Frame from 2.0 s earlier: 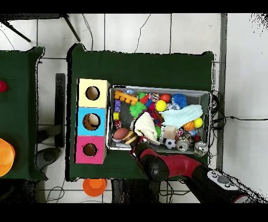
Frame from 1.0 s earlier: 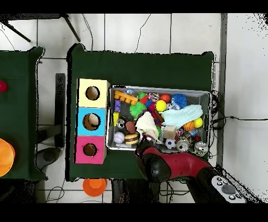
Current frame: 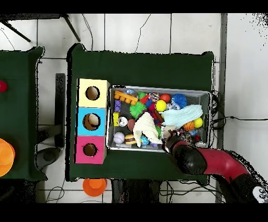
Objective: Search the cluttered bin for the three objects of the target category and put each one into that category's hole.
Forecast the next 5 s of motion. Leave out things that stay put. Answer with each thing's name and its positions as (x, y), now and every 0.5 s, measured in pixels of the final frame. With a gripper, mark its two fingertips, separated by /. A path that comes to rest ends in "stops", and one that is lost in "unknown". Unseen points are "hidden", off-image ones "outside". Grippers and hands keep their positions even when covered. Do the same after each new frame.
light blue cloth: (182, 116) (182, 116) (182, 115) (182, 114) (182, 113) (181, 112) (181, 112) (183, 115) (180, 121) (161, 129) (146, 126)
cream cloth: (146, 129) (146, 129) (146, 129) (146, 129) (146, 129) (146, 129) (146, 129) (146, 129) (146, 129) (143, 128) (140, 128)
robot gripper: (163, 137)/(170, 131) (172, 128)/(179, 120) (169, 122)/(176, 114) (170, 119)/(177, 110) (173, 113)/(180, 105) (171, 111)/(178, 103) (169, 112)/(176, 105) (172, 119)/(179, 112) (163, 135)/(169, 129) (139, 137)/(147, 134) (121, 136)/(129, 134)

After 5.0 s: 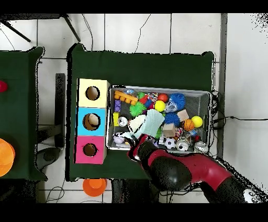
light blue cloth: (146, 126) (141, 128) (141, 130) (142, 132) (143, 132) (145, 131) (153, 130) (160, 129) (160, 129) (158, 126) (157, 122)
robot gripper: (121, 136)/(129, 134) (118, 141)/(127, 137) (118, 145)/(126, 142) (121, 151)/(127, 145) (128, 152)/(134, 146) (136, 148)/(142, 142) (150, 138)/(156, 132) (163, 134)/(169, 128) (163, 132)/(169, 125) (160, 127)/(165, 121) (156, 119)/(162, 114)

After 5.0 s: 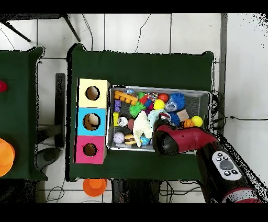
light blue cloth: (157, 122) (160, 121) (157, 121) (152, 120) (143, 118) (129, 124) (122, 126) (121, 125) (125, 124) (135, 124) (139, 122)
cream cloth: (143, 127) (145, 128) (143, 129) (139, 130) (136, 132) (132, 134) (129, 135) (127, 135) (128, 135) (132, 137) (133, 135)
brown toy football: (132, 125) (132, 125) (131, 126) (121, 127) (121, 127) hidden hidden hidden hidden (121, 127) (121, 127)
yellow tennis ball: (197, 122) (197, 122) (197, 122) (197, 118) (197, 109) (198, 103) (198, 101) stops
robot gripper: (156, 119)/(162, 114) (161, 122)/(166, 115) (156, 128)/(159, 119) (152, 126)/(155, 118) (146, 123)/(150, 115) (129, 127)/(134, 118) (122, 126)/(127, 117) (119, 123)/(125, 114) (126, 125)/(131, 116) (140, 131)/(145, 122) (146, 132)/(151, 123)

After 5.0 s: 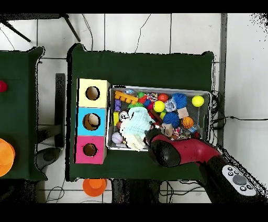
light blue cloth: (139, 122) (142, 120) (144, 117) (145, 115) (148, 110) (159, 103) (169, 104) (169, 103) (169, 103) (171, 105) (169, 106)
yellow smiley ball: (159, 106) (159, 106) (160, 106) (161, 105) (163, 102) (165, 96) (170, 96) (170, 96) (170, 96) (170, 96) (168, 96)
blue spiky ball: (179, 101) (179, 101) (179, 101) (179, 101) (180, 100) (182, 100) (190, 100) (190, 100) (190, 100) (190, 100) (188, 100)
wooden cube: (182, 113) (182, 113) (182, 113) (183, 113) (184, 112) (188, 111) (196, 111) (196, 111) (196, 111) (198, 112) (198, 112)
green spiky ball: hidden hidden hidden hidden (159, 124) hidden (167, 123) stops
robot gripper: (146, 132)/(151, 123) (149, 131)/(154, 122) (148, 125)/(154, 117) (147, 121)/(154, 114) (152, 117)/(159, 112) (165, 111)/(173, 106) (178, 111)/(186, 106) (177, 111)/(185, 106) (178, 111)/(186, 106) (183, 113)/(190, 107) (181, 115)/(187, 107)

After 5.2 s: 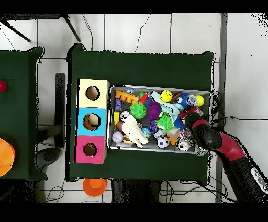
light blue cloth: (167, 106) (161, 107) (156, 107) (147, 109) (142, 111) (140, 113) (140, 115) (149, 114) (154, 117) (157, 118) (158, 119)
yellow smiley ball: (167, 96) (163, 96) (161, 96) (157, 96) stops
blue spiky ball: (186, 101) (179, 101) (174, 106) (168, 111) (165, 112) (164, 112) (165, 111) stops
green spiky ball: (165, 123) (160, 124) (156, 127) (150, 132) (149, 136) (147, 139) hidden (149, 141) (150, 142) stops
robot gripper: (178, 115)/(185, 107) (168, 119)/(174, 111) (158, 121)/(164, 111) (149, 123)/(154, 114) (146, 125)/(152, 116) (145, 125)/(152, 118) (144, 129)/(151, 123) (150, 135)/(158, 131) (159, 141)/(168, 137) (174, 143)/(184, 141) (189, 142)/(198, 141)

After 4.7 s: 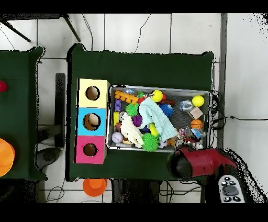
robot gripper: (182, 144)/(191, 142) (193, 140)/(203, 140) (192, 136)/(202, 137) (188, 133)/(198, 134) (182, 128)/(192, 129) (179, 125)/(189, 125) (183, 125)/(191, 124) (179, 123)/(188, 124) (173, 115)/(182, 118) (183, 115)/(193, 118) (189, 124)/(198, 127)

